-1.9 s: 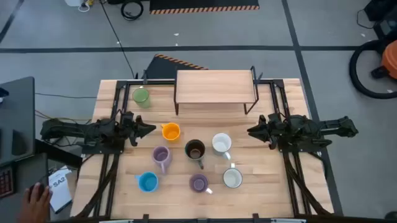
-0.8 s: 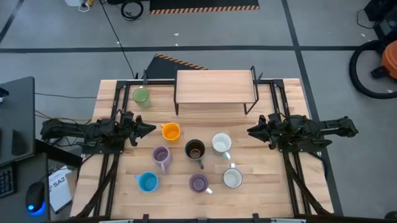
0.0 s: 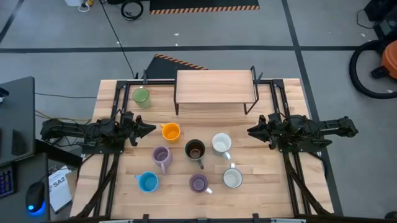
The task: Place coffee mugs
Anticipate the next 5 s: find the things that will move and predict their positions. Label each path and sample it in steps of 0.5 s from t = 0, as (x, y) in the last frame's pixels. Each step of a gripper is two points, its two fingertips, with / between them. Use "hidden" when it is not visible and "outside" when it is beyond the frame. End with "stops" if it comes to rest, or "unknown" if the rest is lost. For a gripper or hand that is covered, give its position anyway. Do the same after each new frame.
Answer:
robot's left gripper: (156, 127)/(156, 128) (152, 112)/(151, 113) (146, 107)/(146, 107) (134, 97)/(133, 97) (128, 90)/(127, 90) (144, 99)/(144, 100) (147, 103)/(147, 105) (149, 107)/(149, 109) (145, 105)/(147, 110) stops
robot's right gripper: (248, 133)/(247, 130) (248, 125)/(247, 121) (265, 100)/(264, 98) (273, 94)/(270, 93) (258, 92)/(257, 91) (235, 104)/(237, 101) (221, 118)/(223, 115) (219, 138)/(220, 129) (218, 152)/(219, 142) (221, 157)/(221, 148) (219, 157)/(220, 149)

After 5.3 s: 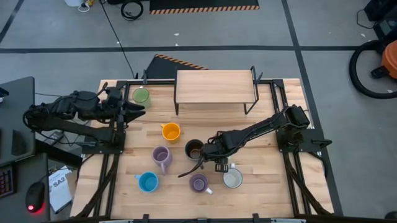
pale blue mug with white interior: hidden (221, 144) (223, 142) (231, 132) (243, 115) (247, 100) (248, 91) (248, 86) (250, 83) stops
robot's left gripper: (146, 108)/(146, 112) (146, 109)/(146, 113) (146, 109)/(146, 113) (145, 106)/(146, 111) (145, 104)/(147, 108) (149, 104)/(150, 108) (150, 104)/(151, 109) stops
robot's right gripper: (218, 158)/(219, 150) (220, 153)/(220, 151) (222, 150)/(222, 148) (229, 139)/(230, 137) (237, 124)/(238, 123) (237, 106)/(238, 105) (239, 97)/(240, 96) (239, 94)/(240, 92) (240, 90)/(240, 89) (240, 89)/(241, 87) (237, 86)/(239, 83)

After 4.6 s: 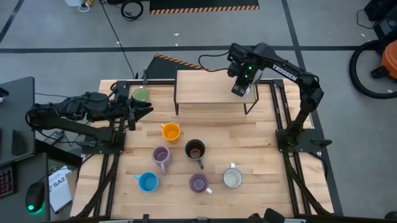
pale blue mug with white interior: (251, 81) (250, 80) (249, 79) (246, 79) (246, 79) (246, 79) (246, 79) (245, 79) (243, 80) stops
robot's left gripper: (152, 104)/(153, 108) (152, 104)/(153, 108) (152, 104)/(153, 108) (152, 104)/(153, 108) (152, 102)/(154, 106) (150, 84)/(152, 89) (156, 85)/(158, 90) (156, 87)/(158, 92) (157, 89)/(159, 94) (159, 93)/(160, 99) (160, 95)/(161, 100)
robot's right gripper: (240, 88)/(241, 86) (237, 86)/(239, 82) (239, 84)/(242, 79) (241, 77)/(244, 71) (241, 81)/(245, 75) (253, 92)/(258, 86) (255, 93)/(261, 89) (244, 93)/(251, 91) (231, 92)/(237, 91) (228, 94)/(234, 92) (236, 98)/(240, 94)

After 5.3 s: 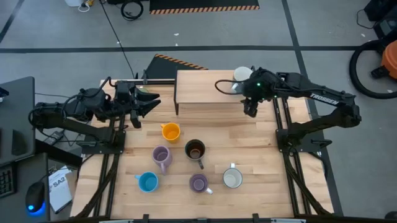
robot's left gripper: (160, 95)/(161, 100) (159, 93)/(160, 98) (165, 94)/(166, 98) (176, 88)/(179, 90) (177, 83)/(179, 86) (169, 73)/(170, 76) (164, 69)/(166, 72) (164, 71)/(166, 75) (164, 70)/(165, 75) (164, 69)/(166, 73) (164, 65)/(165, 69)
robot's right gripper: (241, 101)/(243, 94) (244, 93)/(245, 85) (244, 91)/(246, 83) (244, 86)/(246, 78) (241, 85)/(243, 78) (240, 84)/(241, 77) (245, 86)/(245, 80) (246, 87)/(246, 80) (247, 91)/(247, 85) stops

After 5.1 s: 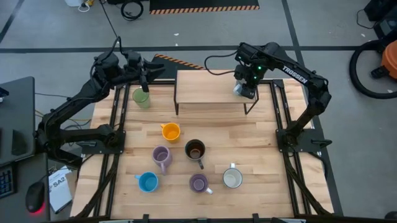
robot's left gripper: (164, 65)/(165, 69) (164, 65)/(165, 69) (164, 64)/(165, 68) (163, 63)/(165, 67) (163, 63)/(165, 67) (162, 60)/(164, 64) (161, 57)/(163, 61) (162, 59)/(164, 63) (162, 58)/(164, 63) (164, 62)/(164, 67) (164, 62)/(164, 67)
robot's right gripper: (244, 93)/(246, 88) (241, 89)/(244, 85) (241, 89)/(243, 84) (242, 90)/(243, 84) (242, 88)/(242, 86) (239, 87)/(240, 86) (235, 82)/(237, 81) (239, 79)/(240, 79) (236, 78)/(238, 78) (233, 77)/(239, 76) (236, 74)/(242, 71)

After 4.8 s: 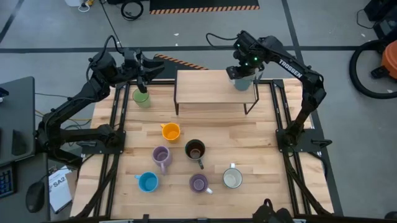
robot's right gripper: (234, 79)/(240, 77) (240, 71)/(244, 67) (245, 75)/(244, 66) (252, 70)/(253, 61) (258, 81)/(257, 73) (256, 78)/(252, 70) (253, 81)/(250, 75) (250, 81)/(249, 79) (247, 83)/(247, 82) (244, 83)/(245, 82) (239, 74)/(239, 74)

